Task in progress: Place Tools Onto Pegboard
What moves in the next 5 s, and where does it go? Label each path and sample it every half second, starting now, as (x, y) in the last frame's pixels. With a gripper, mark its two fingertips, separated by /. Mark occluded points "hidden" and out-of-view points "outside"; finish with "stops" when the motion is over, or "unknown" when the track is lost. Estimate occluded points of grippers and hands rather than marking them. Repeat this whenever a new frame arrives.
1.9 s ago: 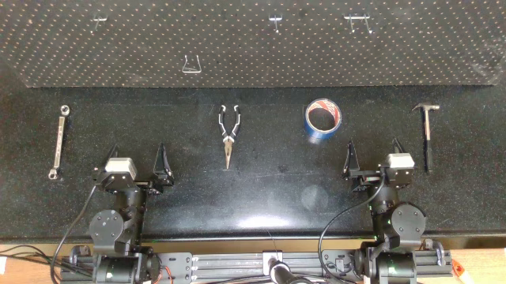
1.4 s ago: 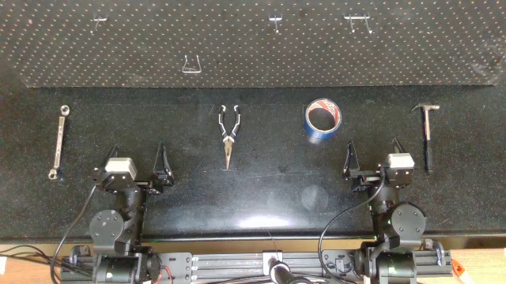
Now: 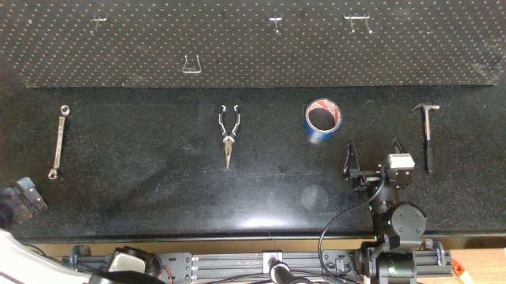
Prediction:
silver ring wrench: (59, 142) (59, 142) (59, 142) (59, 142) (59, 142) (59, 142) (60, 144) (60, 146) (60, 148) (81, 135) (91, 118)
robot's left gripper: outside/(31, 188) outside/(37, 185) (38, 135)/(75, 138) (36, 143)/(73, 140) (42, 144)/(74, 146) (51, 145)/(61, 144) (55, 145)/(59, 145) (56, 145)/(59, 145) (63, 153)/(65, 152) (67, 127)/(69, 127) (97, 109)/(99, 110)

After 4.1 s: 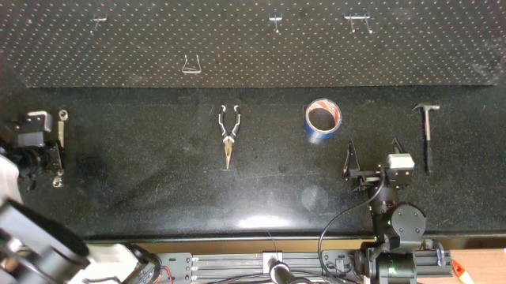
silver ring wrench: (60, 148) (86, 131) (91, 114) (91, 97) (93, 83) (98, 76) (103, 76) (111, 54) (115, 50) stops
robot's left gripper: (56, 149)/(57, 149) (80, 126)/(82, 127) (94, 101)/(95, 101) (90, 92)/(92, 92) (103, 87)/(105, 87) (94, 80)/(96, 80) (103, 81)/(105, 81) (67, 78)/(105, 72) (99, 125)/(146, 128) (150, 129)/(195, 130) (203, 148)/(243, 148)

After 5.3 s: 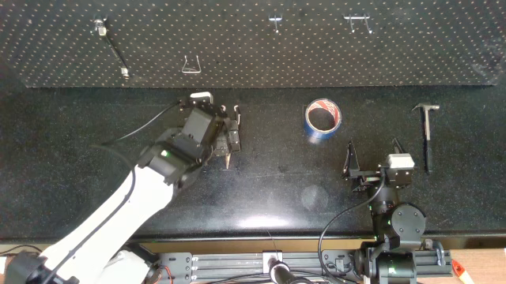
robot's left gripper: (196, 132)/(234, 128) (212, 116)/(248, 118) (209, 120)/(245, 119) (209, 123)/(244, 123) (210, 122)/(245, 122) (210, 120)/(246, 121) (210, 120)/(245, 121) (210, 118)/(245, 120) (212, 118)/(242, 119) (214, 120)/(239, 119) (216, 119)/(237, 118)

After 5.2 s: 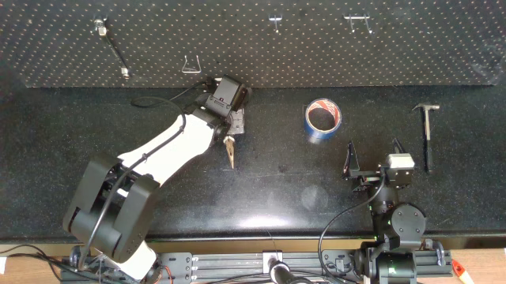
needle-nose pliers: (229, 135) (229, 135) (229, 133) (214, 111) (193, 59) (189, 52) (190, 57) (191, 62) stops
robot's left gripper: (216, 119)/(237, 118) (217, 119)/(236, 118) (218, 118)/(237, 116) (206, 102)/(228, 103) (167, 16)/(192, 17) (173, 31)/(197, 34) (145, 35)/(192, 43) (101, 132)/(149, 134) (111, 147)/(154, 144) stops
robot's right gripper: (354, 144)/(395, 142) (354, 144)/(395, 142) (354, 144)/(395, 142) (354, 144)/(395, 142) (354, 144)/(395, 142) (354, 144)/(395, 142) (354, 144)/(395, 142) (354, 144)/(395, 142) (354, 144)/(395, 142) (354, 144)/(395, 142) (313, 104)/(352, 104)

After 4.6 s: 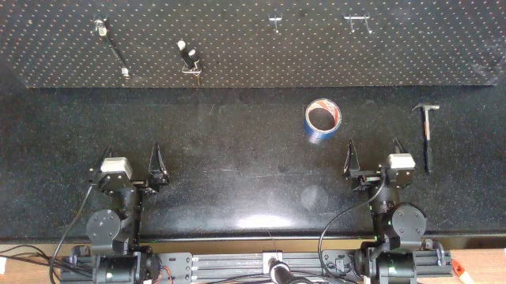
blue tape roll: (323, 120) (323, 123) (323, 126) (320, 122) (304, 91) (289, 60) (276, 35) stops
robot's right gripper: (355, 142)/(396, 140) (300, 111)/(337, 111) (294, 124)/(325, 126) (309, 126)/(310, 126) (302, 57)/(304, 56) (261, 48)/(262, 48) (258, 58)/(301, 34) (412, 115)/(452, 132) (426, 145)/(464, 153) (424, 149)/(461, 151) (412, 150)/(447, 149)

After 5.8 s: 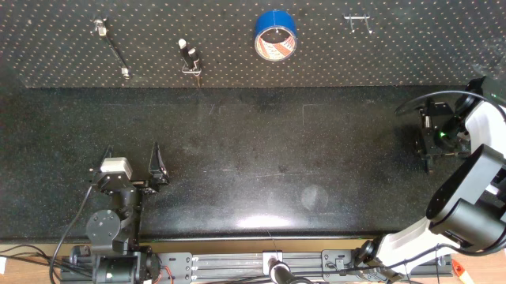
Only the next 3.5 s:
small claw hammer: (428, 135) (428, 135) (427, 135) (426, 132) (429, 116) (431, 100) (409, 78) (371, 52)
robot's right gripper: (423, 152)/(446, 151) (427, 152)/(441, 151) (431, 151)/(438, 151) (432, 151)/(437, 151) (433, 151)/(436, 151) (445, 138)/(446, 138) (401, 88)/(403, 88) (360, 65)/(362, 65)

